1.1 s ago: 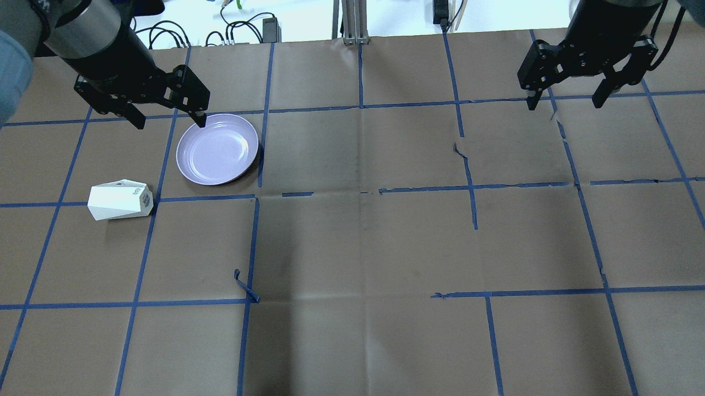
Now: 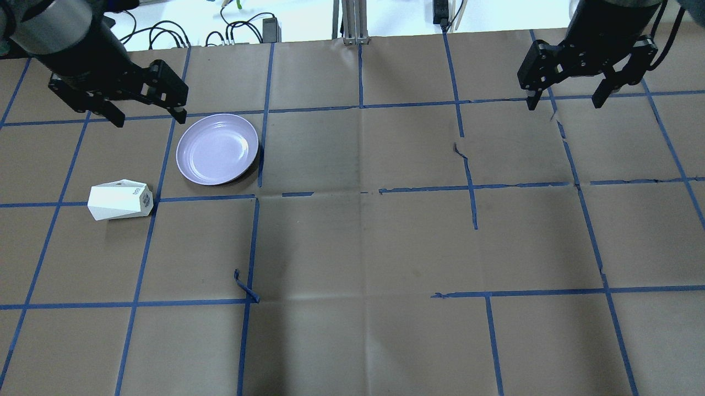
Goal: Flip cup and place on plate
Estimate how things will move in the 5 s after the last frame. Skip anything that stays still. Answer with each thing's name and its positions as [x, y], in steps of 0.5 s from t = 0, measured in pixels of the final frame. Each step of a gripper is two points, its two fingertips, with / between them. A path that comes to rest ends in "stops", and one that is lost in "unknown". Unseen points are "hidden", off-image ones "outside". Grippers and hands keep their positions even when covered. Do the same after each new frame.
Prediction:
white faceted cup: [120, 200] [120, 200] [120, 200] [120, 200] [120, 200] [120, 200] [120, 200] [120, 200] [117, 185] [113, 168] [109, 151]
robot's left gripper: [115, 122]/[171, 117] [38, 128]/[92, 123] outside outside outside [30, 185]/[38, 177] [79, 196]/[81, 187] [97, 204]/[97, 195] [106, 198]/[106, 194] [95, 173]/[96, 173] [107, 141]/[108, 141]

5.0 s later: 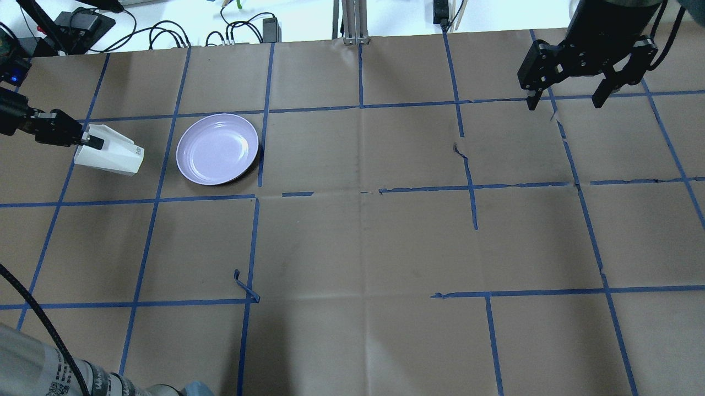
white faceted cup: [109, 151] [156, 134] [196, 125] [208, 142] stops
robot's left gripper: [107, 141]/[108, 141] [165, 114]/[166, 114] [210, 121]/[211, 121] [218, 138]/[220, 139] [213, 144]/[225, 147] [196, 126]/[231, 135] [182, 108]/[227, 113] [161, 107]/[215, 111] [159, 117]/[214, 117] stops

